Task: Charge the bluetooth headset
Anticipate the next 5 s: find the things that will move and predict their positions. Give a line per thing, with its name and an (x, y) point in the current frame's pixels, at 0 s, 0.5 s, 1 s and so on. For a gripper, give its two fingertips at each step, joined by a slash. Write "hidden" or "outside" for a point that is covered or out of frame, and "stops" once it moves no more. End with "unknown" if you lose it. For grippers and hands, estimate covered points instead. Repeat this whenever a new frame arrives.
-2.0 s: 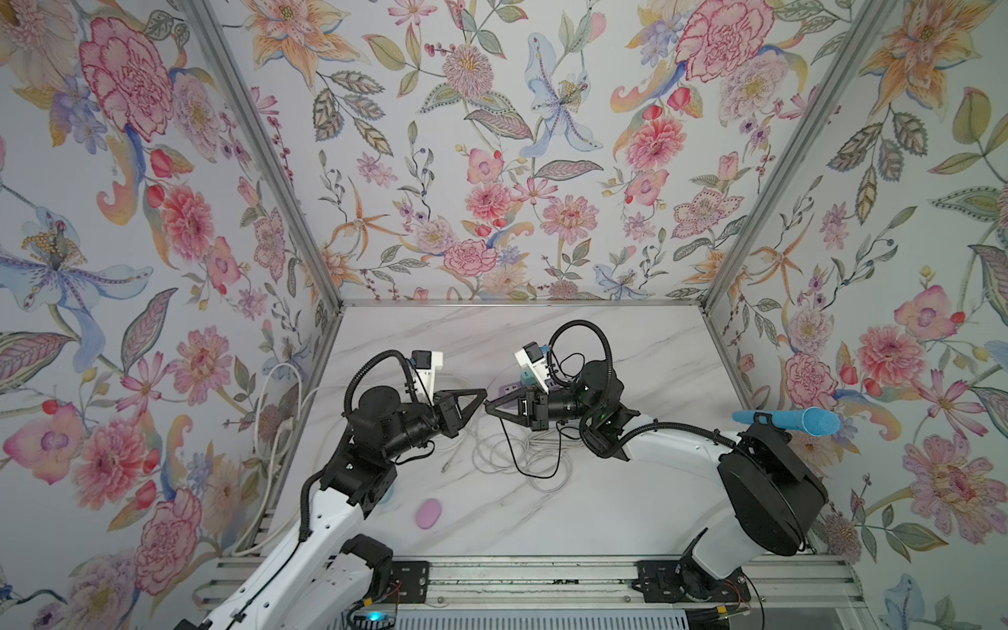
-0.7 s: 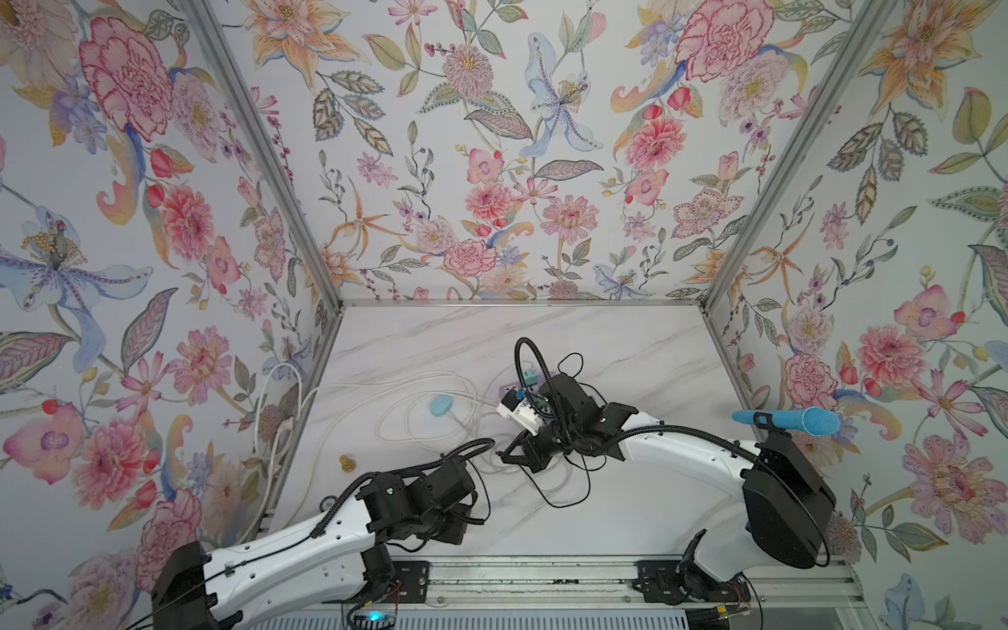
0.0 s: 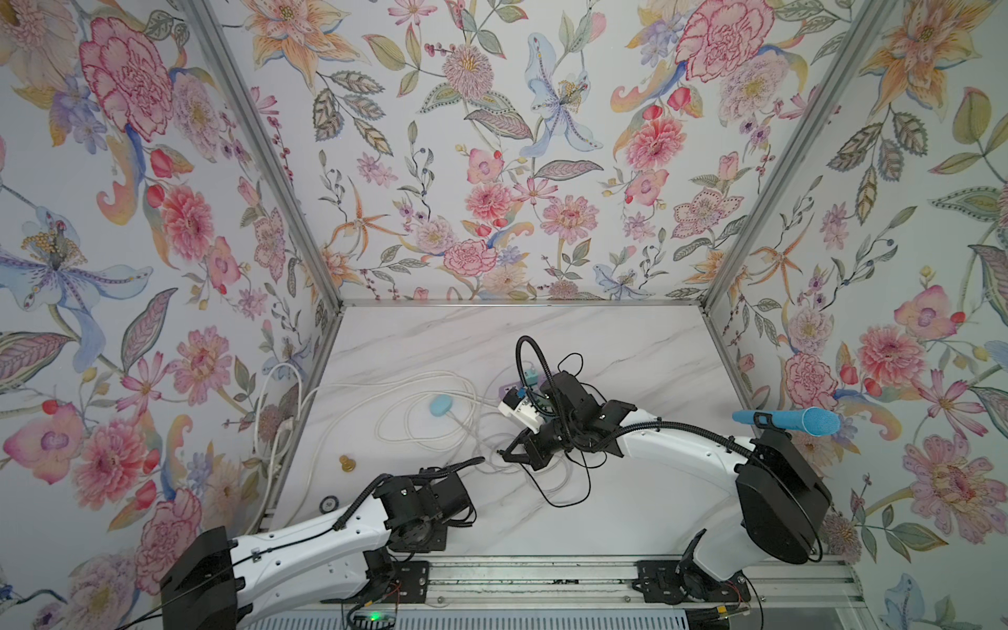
pink earbud case: hidden hidden (430, 504) hidden hidden hidden (443, 463) stops
robot's left gripper: (426, 540)/(426, 540) (420, 500)/(420, 500) (429, 459)/(429, 459) (438, 499)/(438, 499) (432, 525)/(432, 525) (426, 500)/(426, 500) (432, 455)/(433, 455) (439, 447)/(460, 447) (437, 454)/(460, 454) stops

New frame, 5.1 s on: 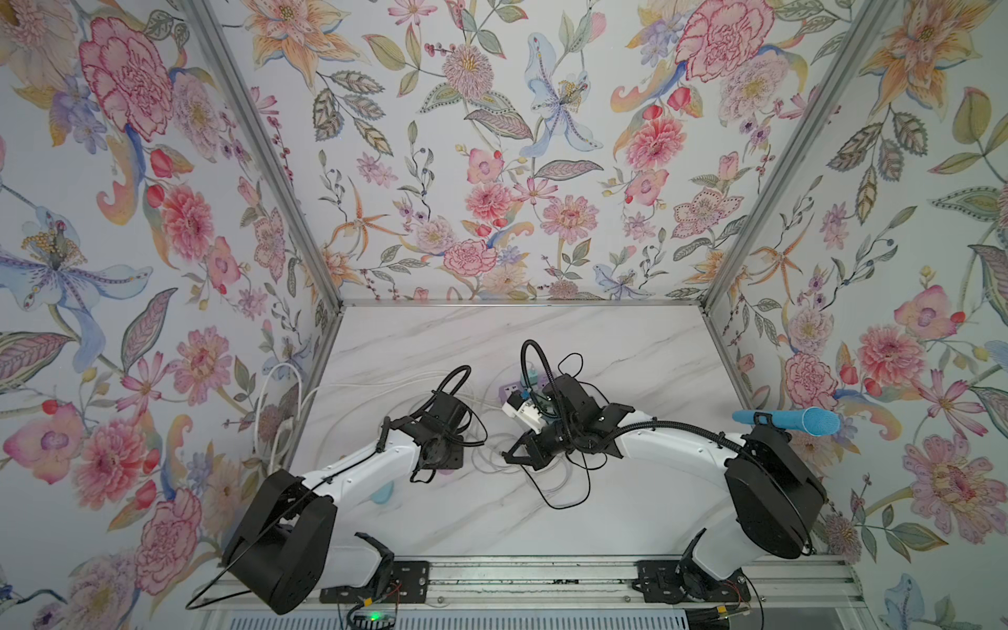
pink earbud case: (443, 463) (471, 426) (477, 422) (477, 422) (477, 422) (477, 423) stops
robot's left gripper: (439, 456)/(455, 456) (468, 417)/(482, 418) (476, 413)/(489, 416) (476, 413)/(489, 417) (476, 413)/(489, 417) (476, 415)/(488, 419) (476, 415)/(489, 419) (474, 416)/(487, 419) (477, 415)/(491, 420) (481, 416)/(495, 421) (483, 421)/(498, 425)
robot's right gripper: (506, 460)/(506, 460) (494, 451)/(494, 451) (500, 435)/(500, 435) (499, 432)/(499, 432) (498, 432)/(498, 432) (498, 434)/(498, 434) (496, 428)/(496, 427) (494, 433)/(494, 433) stops

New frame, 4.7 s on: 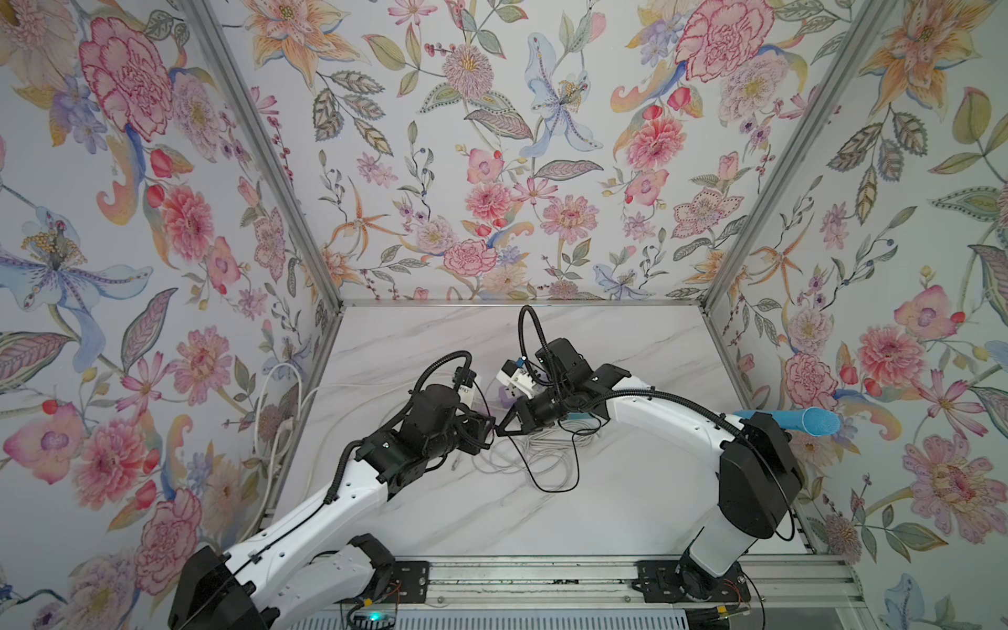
pink earbud case: (482, 428) (482, 430) (476, 432) (451, 459) (437, 480) (430, 488) stops
black charging cable: (554, 449) (556, 449) (554, 447) (542, 456) (540, 461) stops
robot's left gripper: (481, 417)/(496, 421) (482, 421)/(497, 425) (471, 419)/(486, 423) (427, 468)/(443, 465) (418, 487)/(438, 482) (418, 450)/(444, 443) (412, 447)/(437, 439) (416, 456)/(438, 449) (447, 457)/(459, 456) (461, 454)/(470, 455) (468, 452)/(468, 452)
robot's right gripper: (496, 433)/(496, 433) (496, 436)/(496, 436) (488, 433)/(497, 430) (497, 417)/(506, 412) (499, 422)/(508, 417) (486, 440)/(497, 435) (468, 450)/(479, 444) (461, 447)/(472, 441) (503, 409)/(514, 407) (512, 411)/(523, 410) (514, 411)/(525, 410)

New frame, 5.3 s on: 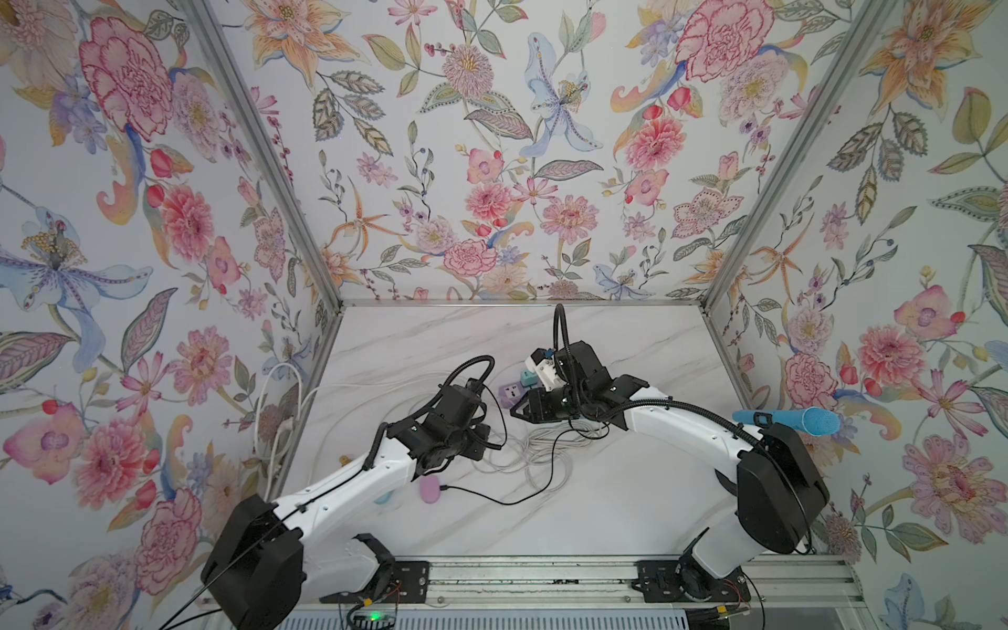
robot's left gripper: (480, 435)/(480, 435) (477, 406)/(477, 406) (479, 395)/(479, 395) (485, 368)/(485, 368) (492, 390)/(493, 391) (501, 393)/(501, 394) (503, 389)/(509, 396) (453, 383)/(478, 391) (474, 373)/(492, 371) (488, 367)/(501, 365) (495, 362)/(499, 361)
robot's right gripper: (511, 412)/(522, 412) (502, 398)/(513, 398) (500, 387)/(510, 380) (494, 342)/(502, 326) (508, 359)/(506, 344) (506, 394)/(503, 383) (510, 394)/(510, 394) (520, 391)/(520, 391) (520, 385)/(520, 385) stops

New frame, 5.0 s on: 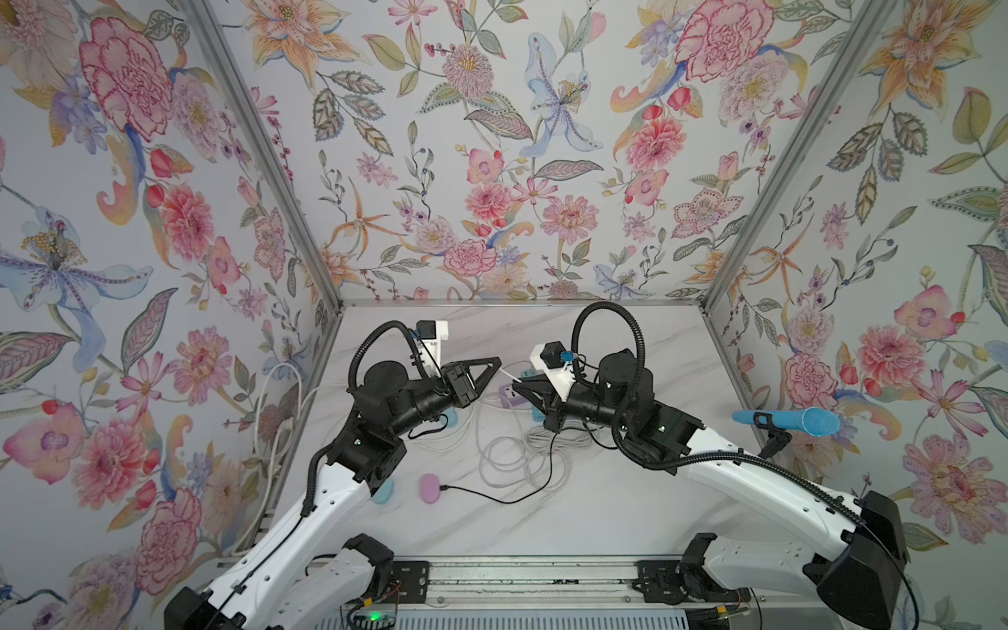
robot's left gripper: (495, 362)/(499, 361) (489, 362)/(495, 360) (490, 360)/(490, 360) (492, 361)/(493, 361) (493, 362)/(494, 362) (485, 363)/(495, 365) (428, 382)/(449, 375) (388, 465)/(419, 455) (377, 488)/(405, 482) stops
robot's right gripper: (513, 386)/(513, 386) (513, 387)/(513, 387) (508, 399)/(517, 382) (504, 376)/(505, 366) (499, 370)/(498, 367) (497, 367)/(497, 367) (500, 386)/(500, 386) (502, 405)/(502, 405) stops

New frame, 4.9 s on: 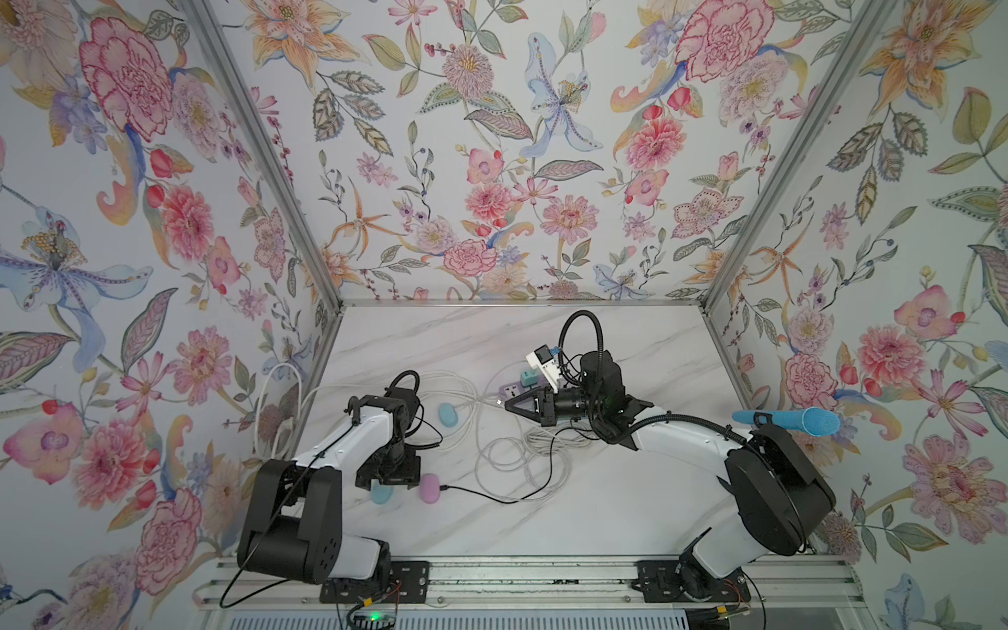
blue earbud case: (381, 490) (389, 488) (400, 475) (413, 458) (413, 457) (413, 457) (413, 457) (415, 457) (418, 458) (430, 431) (458, 398)
robot's left gripper: (372, 489)/(407, 487) (382, 486)/(403, 485) (393, 476)/(410, 474) (402, 437)/(422, 434) (392, 439)/(423, 433) (405, 459)/(436, 453) (404, 449)/(435, 444) (403, 454)/(432, 450) (411, 458)/(430, 455) (419, 448)/(435, 445) (452, 388)/(466, 386)

